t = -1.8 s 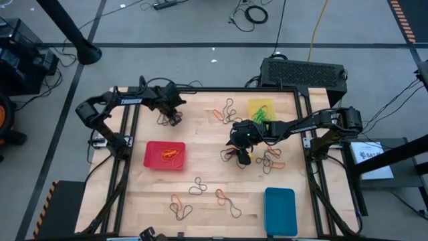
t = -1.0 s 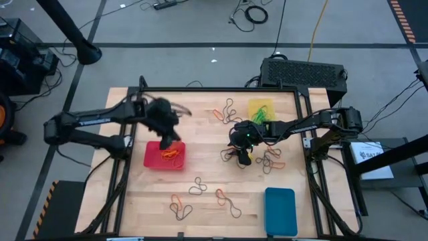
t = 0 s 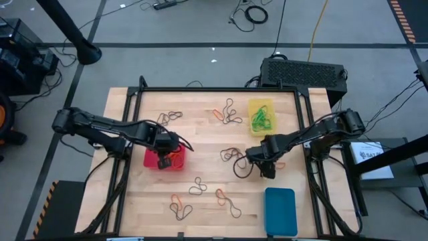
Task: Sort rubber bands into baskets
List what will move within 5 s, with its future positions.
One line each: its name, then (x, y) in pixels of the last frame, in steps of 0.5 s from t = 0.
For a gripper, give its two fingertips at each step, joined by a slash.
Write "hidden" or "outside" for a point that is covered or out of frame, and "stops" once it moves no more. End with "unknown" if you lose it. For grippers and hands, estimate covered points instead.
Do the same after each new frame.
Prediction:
orange rubber band: hidden (274, 152) (273, 152) (273, 152) (258, 154) (236, 153) (227, 152) stops
robot's left gripper: (169, 151)/(169, 151) (168, 146)/(169, 150) (169, 146)/(170, 151) (170, 146)/(171, 151) (175, 144)/(176, 150) (220, 149)/(219, 154) (228, 152)/(227, 157) (229, 149)/(228, 155) (229, 148)/(228, 154) (230, 148)/(229, 153) (230, 149)/(230, 149)
robot's right gripper: (267, 165)/(268, 156) (269, 150)/(273, 143) (266, 148)/(271, 142) (267, 149)/(269, 148) (251, 141)/(251, 141) (228, 152)/(228, 152) (227, 154)/(227, 154) (228, 154)/(228, 154) (228, 154)/(228, 154) (227, 153)/(227, 153) (227, 149)/(227, 149)

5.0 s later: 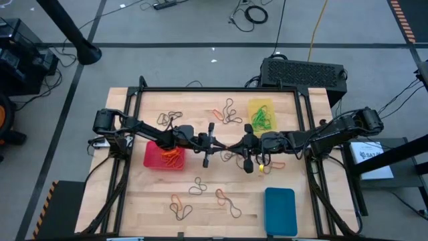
orange rubber band: (226, 149) (207, 149) (172, 153) (172, 154) (171, 155) (171, 155) hidden hidden hidden (171, 155) (171, 155)
robot's left gripper: (230, 149)/(230, 149) (208, 147)/(208, 147) (161, 149)/(162, 150) (162, 150)/(162, 151) (162, 149)/(163, 153) (180, 151)/(180, 156) (217, 178)/(215, 183) (222, 185)/(220, 189) (221, 187)/(219, 191) (222, 188)/(219, 192) (222, 189)/(221, 189)
robot's right gripper: (227, 149)/(227, 149) (230, 154)/(230, 147) (227, 155)/(227, 148) (228, 156)/(228, 149) (228, 156)/(229, 149) (228, 156)/(228, 149) (230, 156)/(230, 149) (230, 157)/(230, 150) (230, 160)/(230, 154) stops

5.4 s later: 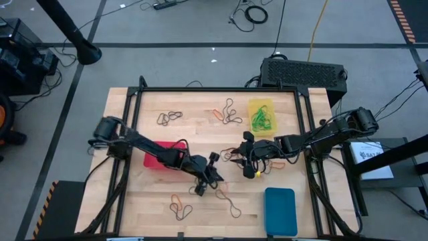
orange rubber band: (223, 186) hidden (175, 156) stops
robot's left gripper: (224, 181)/(224, 181) (192, 154)/(192, 155) (167, 147)/(167, 148) (167, 149)/(167, 151) (190, 143)/(191, 148) (230, 141)/(231, 147) (235, 142)/(235, 147) stops
robot's right gripper: (230, 160)/(230, 154) (230, 160)/(230, 154) (229, 160)/(229, 153) (229, 160)/(229, 153) (229, 159)/(229, 152) (240, 164)/(240, 157) (245, 164)/(246, 157) stops

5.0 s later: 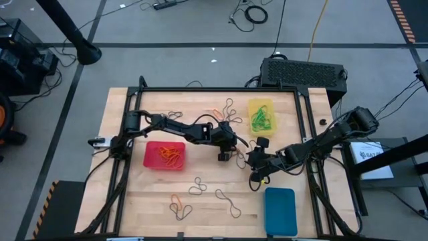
robot's left gripper: (234, 140)/(234, 145) (235, 144)/(234, 150) (235, 143)/(235, 148) (234, 144)/(234, 149) (235, 142)/(235, 147) (235, 144)/(235, 148) (236, 146)/(236, 146) (234, 140)/(234, 140) (216, 135)/(216, 135) (169, 141)/(169, 141) (166, 146)/(166, 148)

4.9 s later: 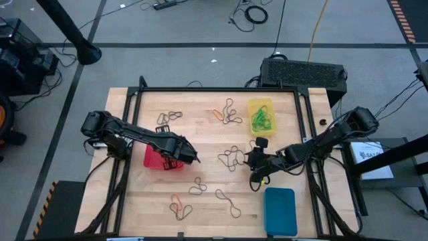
orange rubber band: (177, 202) (177, 202) (177, 202) (177, 202) (177, 202) (177, 202) (177, 201) (177, 197) hidden (172, 157) (172, 157)
robot's left gripper: (166, 145)/(166, 146) (174, 157)/(175, 162) (183, 186)/(182, 191) (176, 195)/(175, 199) (176, 194)/(175, 198) (177, 192)/(176, 197) (175, 196)/(174, 199) (177, 190)/(177, 190) (171, 142)/(171, 142) (168, 146)/(168, 147) (171, 136)/(173, 141)

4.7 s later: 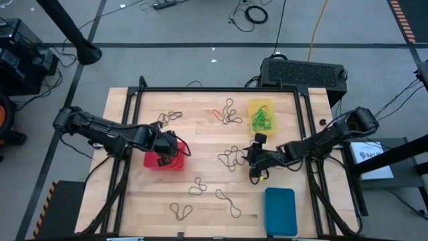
orange rubber band: (218, 115) (218, 115) (218, 115) (218, 115) (218, 115) (218, 115) (218, 115) (218, 115) (217, 116) (206, 129) (201, 152)
robot's left gripper: (168, 141)/(169, 145) (195, 126)/(196, 132) (218, 111)/(218, 116) (215, 114)/(215, 117) (211, 110)/(209, 114) (190, 107)/(190, 111) (182, 104)/(183, 109) (190, 127)/(191, 132) (191, 132)/(191, 138) (190, 133)/(190, 138) (194, 140)/(193, 145)
robot's right gripper: (242, 156)/(243, 150) (236, 150)/(237, 143) (234, 149)/(236, 142) (236, 149)/(238, 143) (236, 149)/(238, 143) (231, 137)/(234, 131) (217, 120)/(219, 115) (215, 121)/(217, 116) (218, 117)/(219, 116) (207, 122)/(207, 122) (202, 154)/(202, 154)

